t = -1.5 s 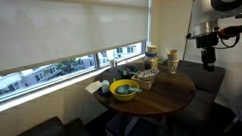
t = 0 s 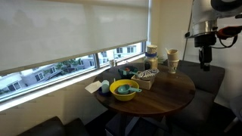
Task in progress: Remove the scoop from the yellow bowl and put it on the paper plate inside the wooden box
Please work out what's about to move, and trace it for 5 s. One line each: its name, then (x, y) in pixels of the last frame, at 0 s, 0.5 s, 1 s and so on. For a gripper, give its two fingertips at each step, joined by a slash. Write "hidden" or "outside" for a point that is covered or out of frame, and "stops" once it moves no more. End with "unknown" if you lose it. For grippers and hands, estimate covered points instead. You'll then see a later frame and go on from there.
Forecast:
teal scoop: (127, 90) (127, 90) (127, 90) (127, 90) (127, 90) (126, 90) (125, 88) (124, 83) (137, 65) (148, 68) (149, 72)
gripper: (204, 69)/(206, 71) (176, 67)/(176, 71) (150, 74)/(149, 80) (146, 76)/(144, 82) (138, 81)/(135, 85) (132, 88)/(128, 91) (131, 91)/(129, 92) (130, 86)/(128, 87) (142, 65)/(140, 66) (154, 69)/(152, 69) (158, 69)/(153, 70)

